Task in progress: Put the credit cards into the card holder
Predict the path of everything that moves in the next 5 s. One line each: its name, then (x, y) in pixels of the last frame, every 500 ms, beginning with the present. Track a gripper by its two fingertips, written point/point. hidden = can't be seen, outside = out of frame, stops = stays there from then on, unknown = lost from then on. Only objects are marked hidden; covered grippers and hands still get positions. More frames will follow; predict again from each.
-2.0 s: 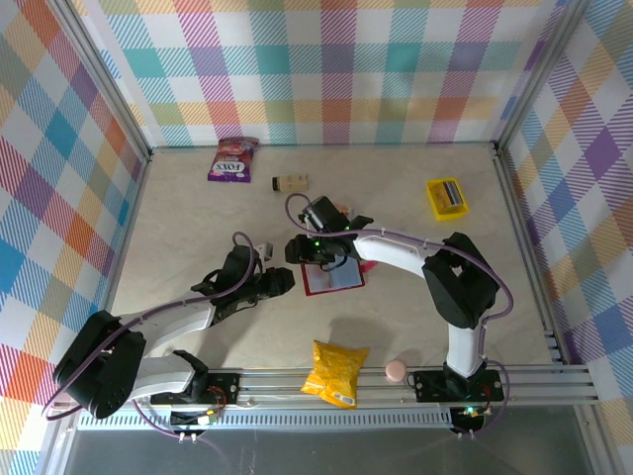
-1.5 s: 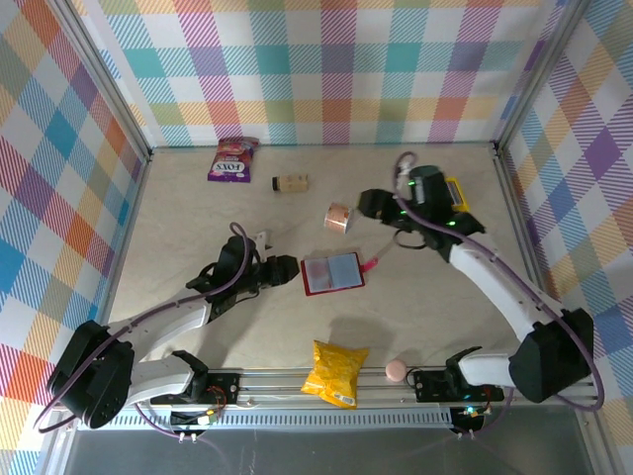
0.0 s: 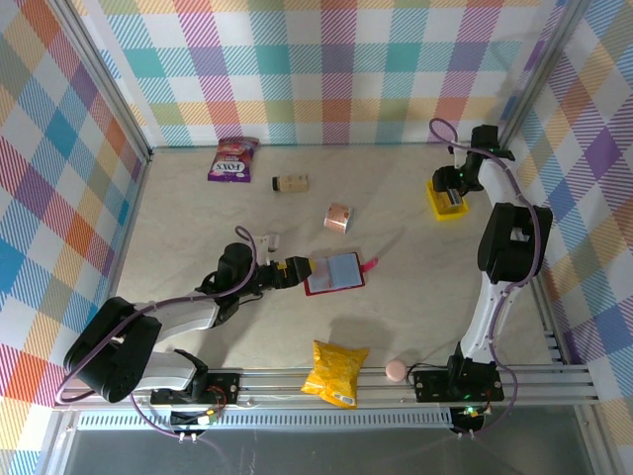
gold credit card: (441, 197) (441, 197) (441, 197) (442, 197) (444, 197) hidden (444, 198) (418, 202) (380, 213) (345, 226) (330, 234)
yellow card tray: (447, 198) (447, 198) (447, 198) (448, 198) (451, 197) (455, 193) (449, 195) (426, 201) stops
robot's left gripper: (295, 267)/(313, 264) (303, 271)/(317, 268) (304, 271)/(318, 268) (304, 272)/(318, 268) (304, 273)/(318, 270) (304, 274)/(318, 270) (304, 274)/(318, 270) (302, 270)/(317, 267) (294, 259)/(307, 260) (306, 247)/(314, 249) (316, 250)/(321, 251)
robot's right gripper: (439, 188)/(461, 185) (440, 194)/(461, 189) (438, 199)/(458, 191) (442, 199)/(458, 192) (449, 194)/(455, 191) (453, 188)/(453, 187) (438, 191)/(438, 191) (423, 197)/(423, 197) (396, 207)/(396, 207) (352, 226)/(352, 226) (339, 234)/(339, 234)

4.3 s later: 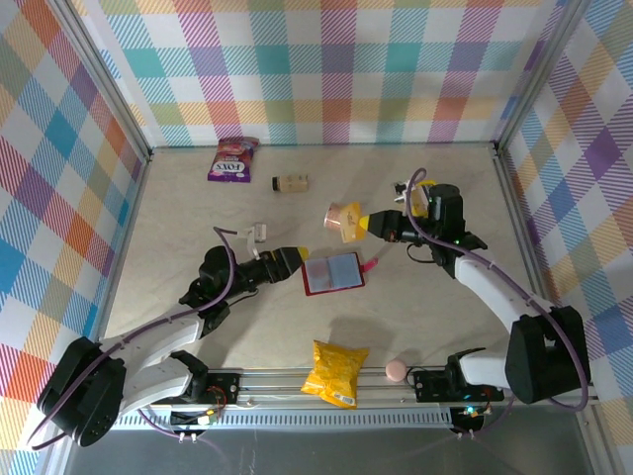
gold credit card: (351, 223) (335, 230) (327, 240) (327, 242) (327, 244) (326, 245) (324, 243) (328, 246) (335, 249) (342, 253) (339, 261)
robot's left gripper: (297, 252)/(307, 252) (313, 248)/(319, 249) (319, 250)/(322, 251) (300, 254)/(305, 254) (314, 259)/(318, 260) (318, 261)/(318, 261) (316, 259)/(316, 259) (317, 261)/(319, 261) (302, 261)/(314, 259) (306, 260)/(322, 258) (305, 267)/(319, 264)
robot's right gripper: (363, 221)/(363, 221) (346, 227)/(346, 227) (336, 240)/(336, 240) (339, 240)/(339, 240) (338, 241)/(338, 241) (336, 243)/(337, 243) (336, 244)/(337, 244) (334, 248)/(334, 248) (346, 260)/(346, 260) stops

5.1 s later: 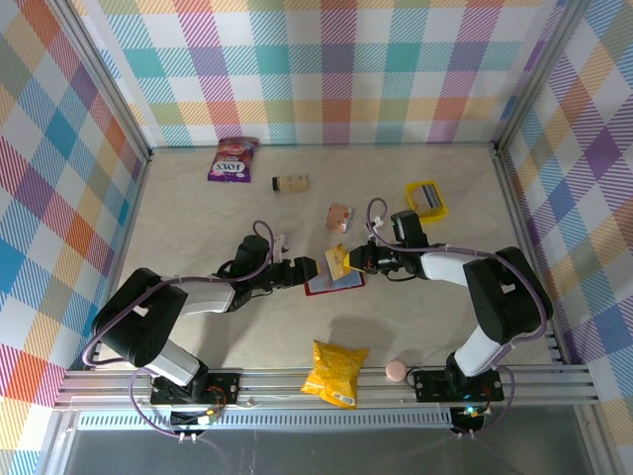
robot's right gripper: (346, 263)/(346, 263) (348, 267)/(348, 267) (346, 271)/(346, 271) (344, 274)/(344, 274) stops

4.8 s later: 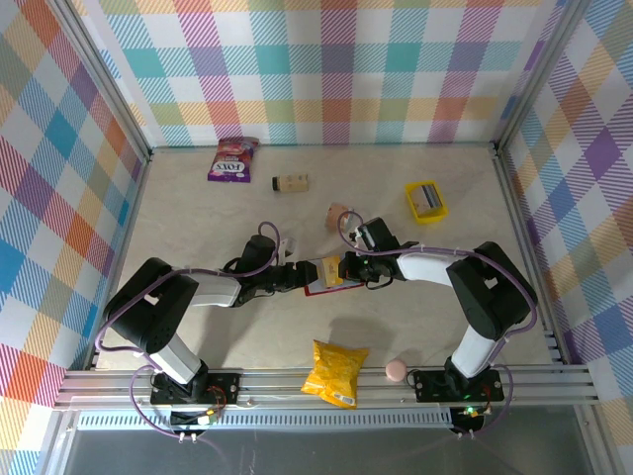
gold credit card: (333, 271) (333, 271) (332, 272) (331, 273) (331, 274) (331, 275) (331, 275) (331, 275) (330, 276) (326, 276) (319, 278)
robot's right gripper: (340, 275)/(340, 275) (340, 275)/(340, 275) (340, 277)/(340, 277) (338, 277)/(338, 277) (339, 272)/(351, 273) (332, 269)/(345, 268) (333, 270)/(345, 268) (332, 271)/(344, 269) (331, 272)/(341, 271) (327, 272)/(336, 271) (320, 271)/(329, 270)

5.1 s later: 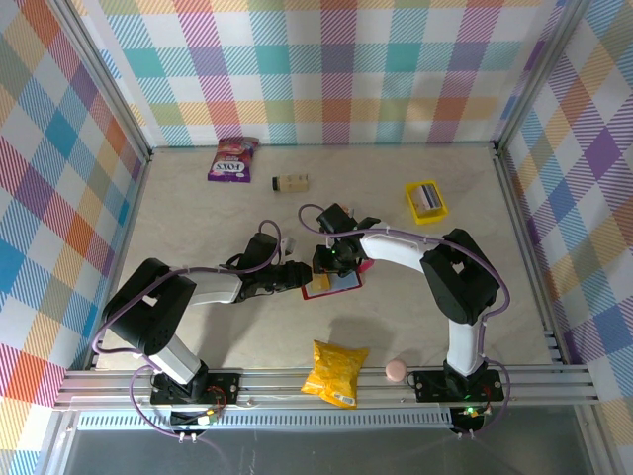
robot's right gripper: (319, 271)/(328, 270) (318, 271)/(325, 271) (318, 271)/(327, 271) (347, 256)/(359, 256) (337, 266)/(350, 264) (335, 268)/(348, 265) (334, 268)/(347, 266) (332, 269)/(345, 267) (335, 266)/(349, 264) (335, 270)/(349, 268) (330, 270)/(343, 269)

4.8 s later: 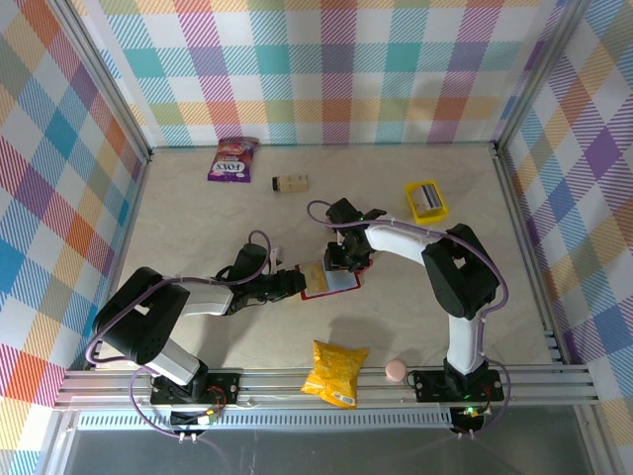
robot's left gripper: (298, 286)/(306, 283) (298, 286)/(306, 283) (298, 286)/(306, 283) (298, 286)/(306, 283) (298, 282)/(306, 280) (293, 280)/(300, 278) (287, 277)/(294, 275) (283, 273)/(290, 271) (285, 276)/(292, 274) (295, 288)/(303, 285) (296, 287)/(305, 284)
robot's right gripper: (332, 270)/(345, 268) (327, 269)/(339, 269) (324, 270)/(335, 271) (321, 270)/(332, 271) (316, 270)/(327, 270) (311, 273)/(322, 274) (307, 270)/(317, 271) (292, 265)/(302, 265) (318, 248)/(332, 248) (335, 271)/(350, 269) (332, 275)/(348, 273)

